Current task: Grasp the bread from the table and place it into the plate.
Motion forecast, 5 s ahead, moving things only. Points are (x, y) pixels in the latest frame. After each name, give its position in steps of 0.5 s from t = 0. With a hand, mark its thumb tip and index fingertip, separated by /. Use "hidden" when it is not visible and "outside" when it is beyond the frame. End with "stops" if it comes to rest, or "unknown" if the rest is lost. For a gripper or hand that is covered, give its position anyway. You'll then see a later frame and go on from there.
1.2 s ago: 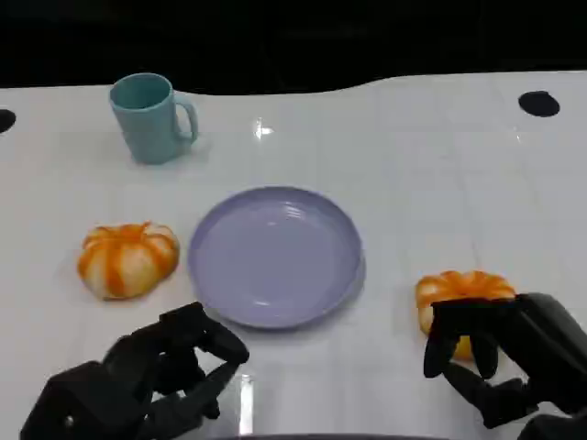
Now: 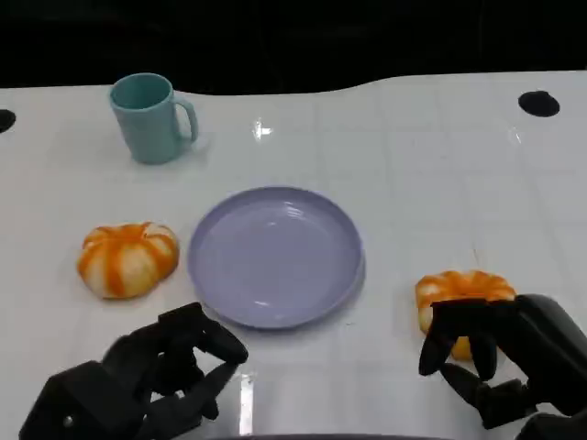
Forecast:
orange striped bread roll: (466, 313) (466, 313) (466, 313) (466, 313) (464, 310) (449, 294) (431, 273) (392, 238) (325, 225) (283, 237) (274, 271)
left robot hand: (235, 364)/(246, 357) (234, 364)/(244, 358) (235, 366)/(245, 360) (238, 368)/(249, 362) (238, 365)/(249, 360) (238, 365)/(249, 360) (239, 366)/(250, 360) (242, 365)/(253, 359) (245, 365)/(256, 359) (244, 368)/(255, 363) (246, 371)/(256, 365)
right robot hand: (441, 367)/(424, 372) (449, 351)/(410, 308) (474, 364)/(432, 247) (470, 379)/(428, 272) (463, 363)/(436, 276) (445, 340)/(425, 274) (426, 315)/(409, 269) (386, 280)/(373, 235) (325, 266)/(308, 219) (283, 272)/(260, 223) (282, 274)/(256, 205)

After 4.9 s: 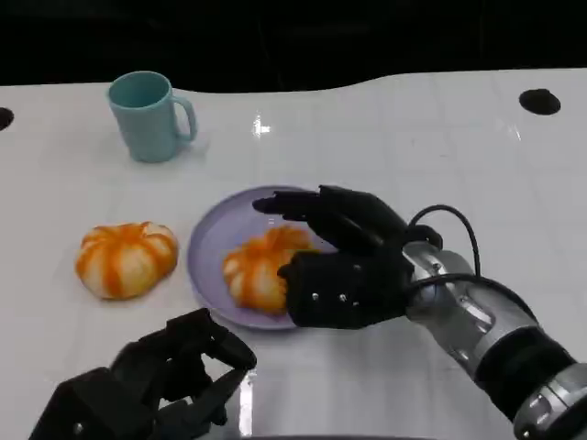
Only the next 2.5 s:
orange striped bread roll: (271, 269) (286, 278) stops
right robot hand: (278, 271)/(253, 204) (297, 285)/(267, 206) (361, 324)/(327, 244) (398, 342)/(370, 297) (435, 360)/(414, 350) (458, 371)/(440, 381)

